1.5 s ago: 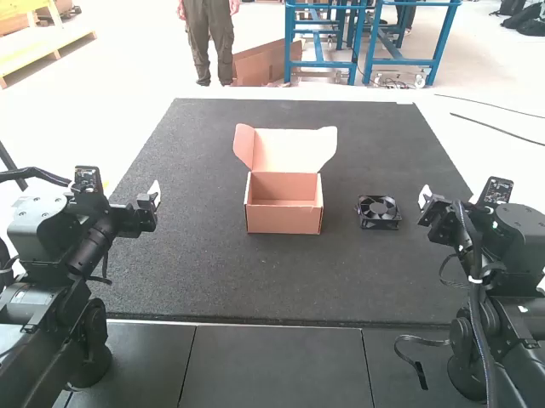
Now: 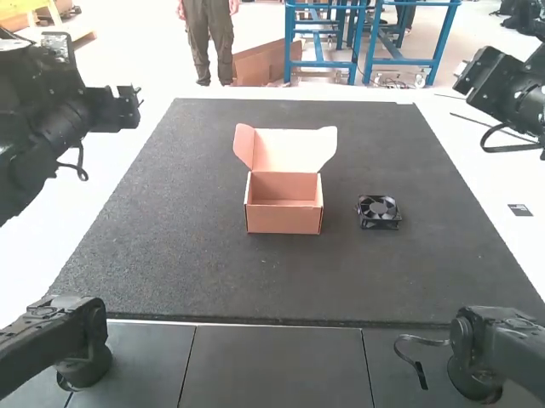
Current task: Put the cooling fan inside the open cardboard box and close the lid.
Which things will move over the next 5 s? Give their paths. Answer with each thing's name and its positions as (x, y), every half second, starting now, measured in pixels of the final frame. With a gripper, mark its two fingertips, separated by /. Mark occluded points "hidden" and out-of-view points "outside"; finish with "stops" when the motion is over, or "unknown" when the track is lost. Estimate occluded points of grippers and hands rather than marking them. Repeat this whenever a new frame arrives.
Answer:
robot's left gripper: (88, 91)/(138, 88) (151, 112)/(194, 115) (182, 129)/(222, 134) (183, 133)/(223, 138) (183, 132)/(223, 137) (183, 132)/(223, 137) (183, 135)/(223, 140) (182, 138)/(222, 143) (181, 136)/(221, 142) (179, 133)/(220, 138) (177, 133)/(218, 138)
robot's right gripper: (461, 73)/(509, 94) (424, 122)/(469, 131) (413, 165)/(454, 166) (405, 191)/(443, 192) (400, 204)/(435, 205) (396, 212)/(431, 212) (395, 211)/(429, 212) (394, 210)/(427, 211) (394, 215)/(421, 216) (394, 216)/(418, 217) (394, 216)/(405, 217)

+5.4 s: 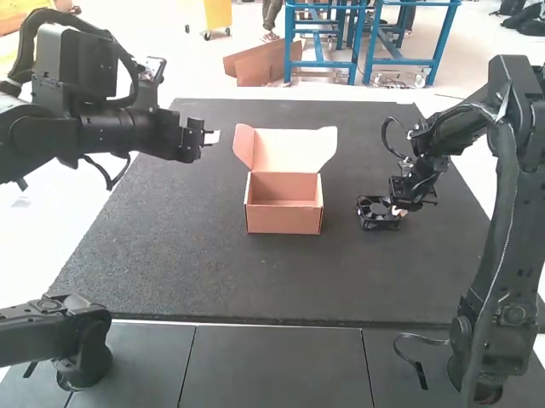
black cooling fan: (378, 212) (388, 171) (378, 149) (338, 161) (286, 191) (272, 175) (285, 178) (284, 189) (282, 200) (281, 207) (281, 207)
robot's left gripper: (175, 128)/(216, 133) (176, 123)/(218, 128) (180, 129)/(220, 134) (180, 127)/(221, 133) (179, 134)/(220, 140) (179, 132)/(220, 137) (180, 130)/(220, 135) (179, 129)/(220, 134) (178, 123)/(220, 127) (185, 121)/(226, 121) (192, 120)/(232, 116)
robot's right gripper: (395, 215)/(395, 215) (403, 183)/(403, 183) (417, 159)/(417, 159) (362, 167)/(362, 167) (307, 192)/(307, 192) (294, 179)/(294, 179) (304, 181)/(304, 181) (303, 193)/(303, 193) (291, 198)/(307, 201) (263, 127)/(296, 139) (315, 93)/(349, 99)

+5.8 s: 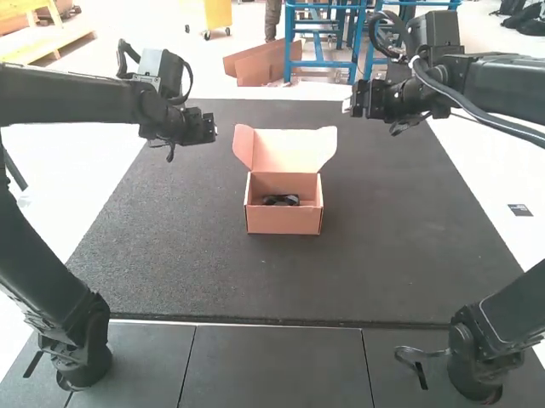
robot's left gripper: (174, 141)/(211, 133) (183, 139)/(219, 131) (193, 139)/(227, 131) (217, 142)/(250, 134) (219, 143)/(252, 135) (219, 145)/(252, 136) (219, 146)/(252, 138) (218, 150)/(251, 141) (217, 152)/(250, 144) (218, 151)/(252, 143) (217, 168)/(251, 160)
robot's right gripper: (346, 109)/(382, 111) (333, 122)/(366, 127) (321, 124)/(351, 132) (317, 123)/(345, 133) (318, 137)/(342, 144) (326, 134)/(335, 137) (330, 133)/(331, 133) (325, 134)/(325, 134) (320, 139)/(320, 139) (318, 152)/(318, 152) (320, 157)/(320, 157)

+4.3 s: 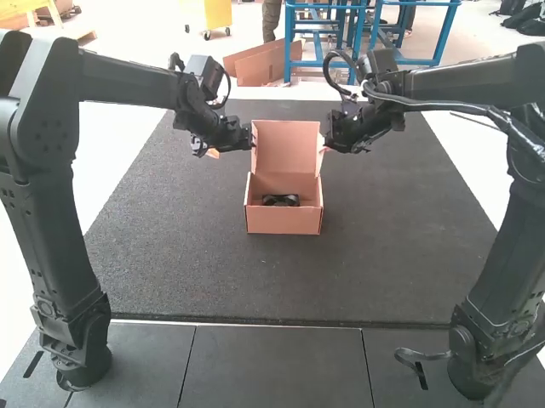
cardboard box with hinged lid: (284, 178) (284, 178) (284, 178) (284, 182) (284, 189) (284, 191) (284, 194) (284, 195) (284, 196) (284, 198) (284, 204)
robot's left gripper: (219, 155)/(253, 147) (214, 153)/(249, 144) (224, 171)/(257, 164) (221, 177)/(255, 170) (215, 191)/(250, 185) (198, 181)/(234, 174) (198, 185)/(233, 178) (201, 152)/(236, 144) (232, 136)/(266, 129) (243, 159)/(277, 156) (249, 182)/(283, 186)
robot's right gripper: (320, 149)/(320, 149) (319, 154)/(319, 154) (319, 161)/(319, 161) (318, 177)/(318, 177) (318, 189)/(318, 189) (320, 195)/(320, 195) (321, 197)/(321, 197) (306, 186)/(338, 174) (322, 134)/(359, 122) (326, 100)/(365, 90) (334, 95)/(374, 86)

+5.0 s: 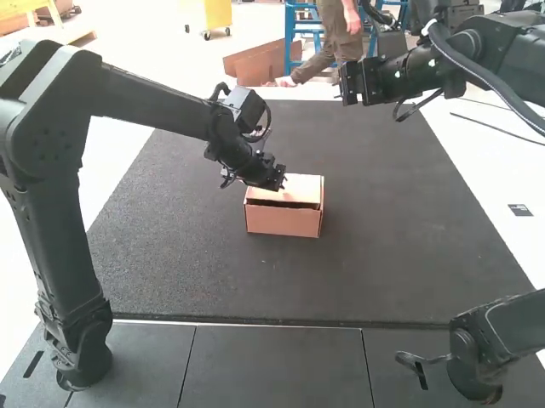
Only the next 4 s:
robot's left gripper: (249, 182)/(283, 186) (247, 188)/(281, 196) (240, 167)/(275, 174) (198, 91)/(237, 89) (162, 81)/(204, 78) (135, 107)/(179, 106) (82, 106)/(137, 106) (95, 141)/(147, 144) (124, 181)/(169, 186)
robot's right gripper: (334, 95)/(374, 86) (334, 95)/(374, 86) (344, 86)/(385, 83) (378, 88)/(418, 95) (418, 86)/(460, 93) (421, 130)/(463, 137) (427, 143)/(472, 148) (422, 159)/(466, 162) (417, 178)/(459, 181)

